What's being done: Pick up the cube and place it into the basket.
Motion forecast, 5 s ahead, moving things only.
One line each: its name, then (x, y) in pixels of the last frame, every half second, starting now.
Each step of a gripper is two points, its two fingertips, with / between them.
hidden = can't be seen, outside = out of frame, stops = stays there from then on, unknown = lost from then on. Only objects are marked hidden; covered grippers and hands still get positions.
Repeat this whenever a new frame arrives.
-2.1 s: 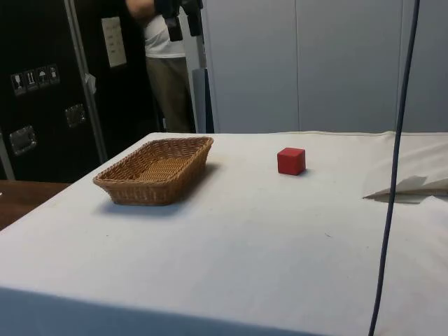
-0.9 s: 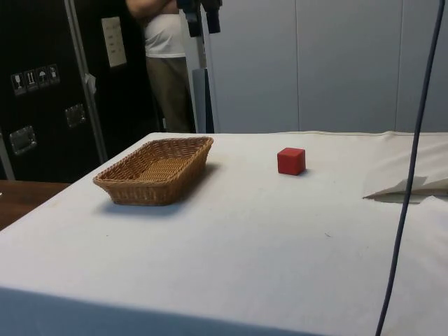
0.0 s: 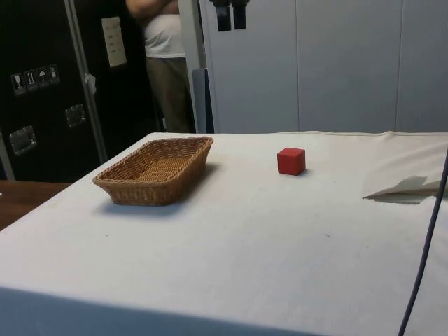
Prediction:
black robot gripper: (225, 29)/(240, 28) (239, 32)/(253, 29) (248, 35)/(262, 32) (256, 38)/(271, 34) (265, 46)/(279, 39) (270, 54)/(285, 45) (271, 60)/(288, 52) (278, 69)/(295, 61) (278, 85)/(295, 75) (279, 101)/(295, 90) (281, 114)/(298, 102)

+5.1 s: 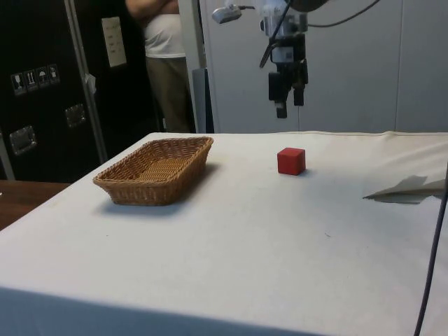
red cube: (291, 161) (291, 161) (291, 161) (291, 161) (291, 161) (291, 161) (292, 161) (292, 157) (289, 149) (285, 137) (281, 123)
black robot gripper: (281, 117)/(299, 104) (283, 129)/(301, 116) (284, 143)/(302, 129) (285, 157)/(303, 141) (287, 167)/(304, 150) (287, 170)/(304, 154) (288, 171)/(302, 157) (289, 167)/(297, 157) (286, 158)/(295, 149) (282, 145)/(291, 137) (278, 131)/(287, 123)

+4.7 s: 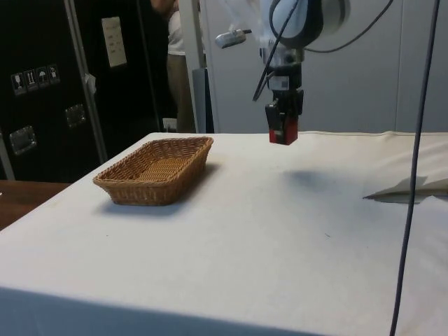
red cube: (283, 132) (279, 117) (277, 104) (274, 89) (272, 78) (269, 66) (269, 59) (265, 55) (259, 51) (246, 52) (229, 55)
black robot gripper: (280, 140)/(289, 132) (277, 125)/(285, 117) (274, 111)/(282, 104) (272, 96)/(280, 90) (270, 85)/(277, 79) (267, 73)/(274, 67) (268, 65)/(275, 60) (265, 62)/(272, 56) (258, 58)/(265, 52) (246, 58)/(253, 52) (227, 62)/(236, 55)

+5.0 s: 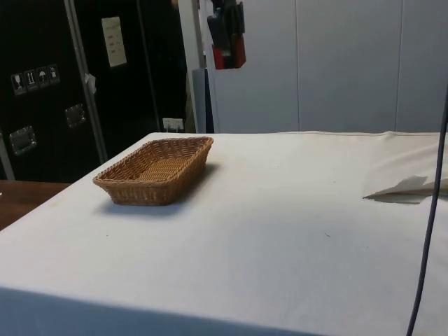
red cube: (229, 55) (214, 60) (199, 68) (184, 75) (169, 85) (162, 97) (156, 109) (151, 122) (148, 137) (148, 150) (148, 160)
black robot gripper: (227, 62)/(236, 55) (213, 68)/(221, 61) (197, 75)/(206, 68) (182, 83)/(191, 75) (167, 93)/(176, 85) (159, 105)/(169, 97) (153, 118)/(163, 109) (147, 132)/(158, 122) (145, 146)/(155, 136) (145, 161)/(155, 149) (144, 171)/(156, 157)

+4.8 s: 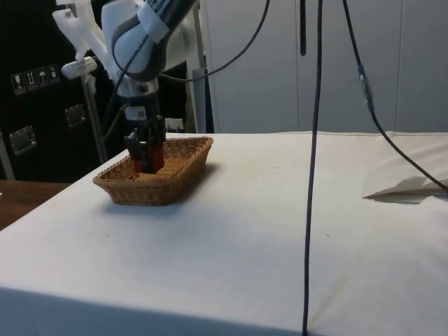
red cube: (148, 159) (148, 163) (148, 167) (148, 171) stops
black robot gripper: (145, 169)/(155, 158) (143, 172)/(157, 157) (141, 175)/(158, 157) (139, 178)/(159, 156) (134, 158)/(154, 141) (129, 137)/(150, 123) (128, 115)/(150, 103) (135, 103)/(156, 92) (147, 98)/(167, 89) (160, 94)/(178, 85) (174, 95)/(190, 87)

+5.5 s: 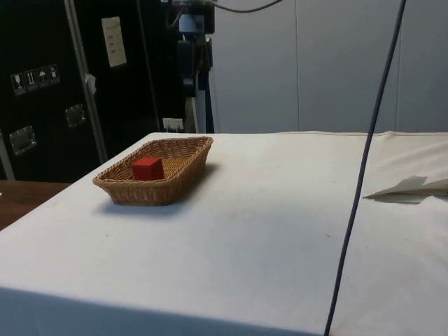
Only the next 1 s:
black robot gripper: (189, 96)/(203, 89) (197, 96)/(205, 89) (207, 96)/(212, 90)

